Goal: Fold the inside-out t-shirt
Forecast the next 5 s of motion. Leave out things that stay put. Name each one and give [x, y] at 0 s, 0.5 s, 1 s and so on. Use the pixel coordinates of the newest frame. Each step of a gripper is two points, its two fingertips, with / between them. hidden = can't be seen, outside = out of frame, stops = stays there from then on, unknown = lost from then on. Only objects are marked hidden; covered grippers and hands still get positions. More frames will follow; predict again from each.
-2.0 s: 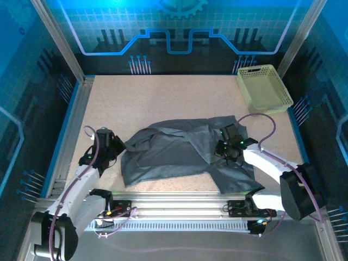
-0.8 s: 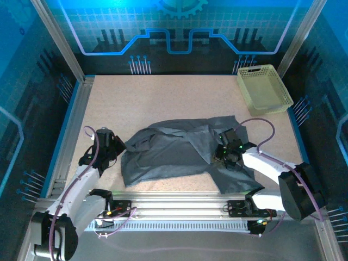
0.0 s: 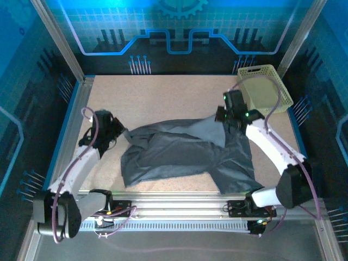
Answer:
dark grey t-shirt: [190, 150] [184, 130] [185, 124] [184, 106] [185, 91] [196, 95] [187, 109] [179, 114] [175, 114] [175, 116] [176, 123]
robot's left gripper: [119, 126]/[120, 126] [111, 88]/[111, 88] [113, 87]/[113, 87] [105, 73]/[105, 73] [85, 64]/[85, 64] [67, 73]/[67, 72] [74, 66]/[74, 66] [100, 80]/[100, 80] [107, 76]/[107, 76] [107, 76]/[107, 76] [108, 91]/[108, 91]
robot's right gripper: [222, 113]/[222, 113] [221, 59]/[221, 59] [218, 49]/[219, 49] [231, 29]/[231, 29] [264, 16]/[264, 15] [318, 7]/[319, 7] [289, 0]/outside [224, 36]/[224, 36] [212, 45]/[212, 45] [214, 49]/[214, 49] [217, 69]/[217, 69]

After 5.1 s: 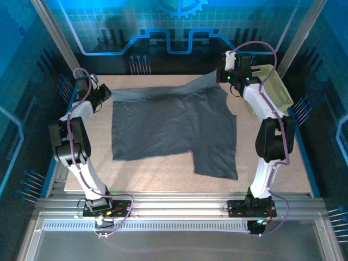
robot's left gripper: [108, 91]/[108, 91] [109, 103]/[109, 102] [112, 116]/[112, 116] [112, 121]/[112, 121] [106, 122]/[110, 117] [112, 105]/[116, 100] [118, 108]/[123, 102] [116, 112]/[120, 106] [114, 112]/[118, 105] [115, 111]/[121, 103] [115, 119]/[121, 111]
robot's right gripper: [218, 71]/[218, 71] [221, 88]/[222, 88] [222, 105]/[222, 105] [220, 118]/[221, 118] [220, 116]/[220, 116] [218, 119]/[227, 120] [209, 97]/[217, 99] [210, 92]/[216, 94] [216, 92]/[221, 95] [199, 96]/[207, 96] [199, 108]/[206, 109]

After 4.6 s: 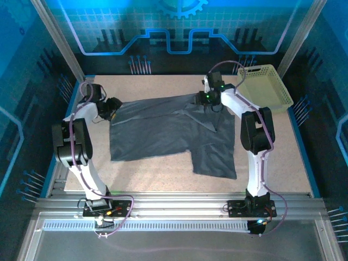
robot's left gripper: [115, 114]/[121, 106] [115, 119]/[121, 111] [115, 120]/[121, 111] [112, 122]/[118, 114] [108, 125]/[114, 117] [106, 120]/[112, 113] [120, 125]/[127, 119] [114, 126]/[120, 120] stops
robot's right gripper: [198, 101]/[205, 101] [199, 109]/[206, 109] [200, 111]/[202, 111] [199, 115]/[200, 115] [195, 131]/[197, 130] [199, 120]/[206, 120] [212, 124]/[219, 125] [214, 132]/[215, 132] [223, 136]/[224, 136] [214, 126]/[222, 126] [210, 125]/[217, 125]

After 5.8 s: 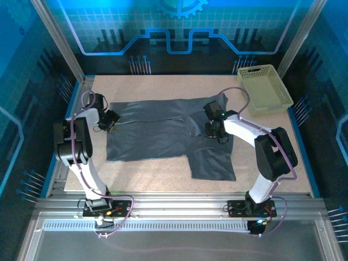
robot's left gripper: [112, 126]/[117, 120] [109, 125]/[115, 117] [117, 157]/[128, 148] [106, 166]/[113, 155] [108, 163]/[113, 156] [108, 162]/[108, 162] [107, 162]/[107, 162] [107, 161]/[107, 161] [101, 150]/[101, 150] stops
robot's right gripper: [213, 133]/[216, 133] [214, 131]/[221, 131] [227, 159]/[235, 160] [228, 168]/[237, 170] [227, 168]/[236, 171] [229, 170]/[238, 173] [227, 174]/[236, 176] [224, 172]/[234, 175] [224, 172]/[233, 175] [218, 177]/[227, 180] [219, 179]/[225, 180]

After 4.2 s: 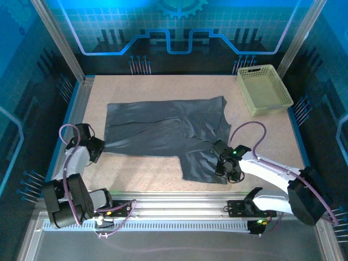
dark grey t-shirt: [171, 134] [171, 134] [171, 133] [170, 133] [168, 130] [166, 125] stops
robot's left gripper: [99, 149]/[100, 149] [99, 150]/[99, 150] [99, 149]/[99, 149] [100, 157]/[100, 157] [102, 146]/[102, 146] [102, 130]/[102, 129] [104, 129]/[105, 128] [95, 131]/[103, 120] [117, 129]/[128, 120] [114, 137]/[125, 125] [110, 136]/[123, 123]
robot's right gripper: [220, 173]/[230, 176] [217, 178]/[227, 181] [225, 177]/[225, 177] [239, 165]/[239, 165] [226, 128]/[226, 128] [221, 103]/[221, 103] [215, 97]/[215, 97] [212, 99]/[222, 100] [196, 117]/[205, 118] [210, 125]/[220, 127] [212, 112]/[227, 114]

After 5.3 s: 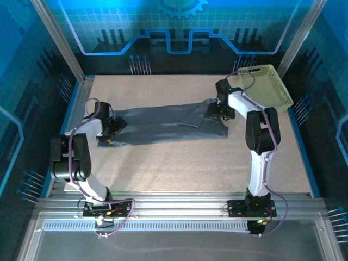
dark grey t-shirt: [164, 125] [168, 126] [172, 127] [176, 128] [186, 128] [192, 127] [193, 127] [193, 128] [193, 128] [186, 129] [176, 129]
robot's left gripper: [110, 140]/[123, 127] [110, 141]/[122, 128] [110, 141]/[121, 127] [119, 144]/[133, 131] [121, 138]/[136, 128] [126, 143]/[140, 136] [132, 146]/[144, 141] [128, 147]/[139, 140] [130, 138]/[142, 132] [139, 136]/[150, 129] [122, 139]/[133, 130]
robot's right gripper: [211, 115]/[226, 117] [212, 117]/[222, 119] [215, 118]/[217, 119] [231, 120]/[231, 120] [243, 116]/[243, 116] [240, 104]/[241, 104] [237, 105]/[238, 105] [245, 120]/[247, 120] [242, 121]/[252, 122] [240, 122]/[254, 123] [228, 123]/[243, 126]

